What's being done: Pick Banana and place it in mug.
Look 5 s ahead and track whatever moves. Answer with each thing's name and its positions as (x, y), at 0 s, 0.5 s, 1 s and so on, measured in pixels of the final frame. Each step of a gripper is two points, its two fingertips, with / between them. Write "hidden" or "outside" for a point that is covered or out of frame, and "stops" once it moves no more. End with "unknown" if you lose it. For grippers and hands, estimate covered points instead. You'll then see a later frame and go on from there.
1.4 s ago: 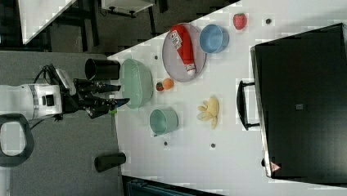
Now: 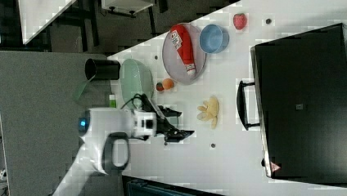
yellow peeled toy banana: (210, 111) (210, 111) (211, 111) (211, 110) (196, 111) (180, 111) (141, 116) (123, 125) (120, 129) (130, 128) (148, 127)
black robot gripper: (182, 113)/(194, 132) (191, 112)/(202, 127) (201, 111)/(211, 123) (210, 110)/(219, 118) (195, 111)/(204, 119) (179, 112)/(188, 119) (138, 118)/(150, 126) (121, 126)/(132, 134) (117, 130)/(127, 137) (128, 129)/(137, 136) (141, 122)/(149, 134)

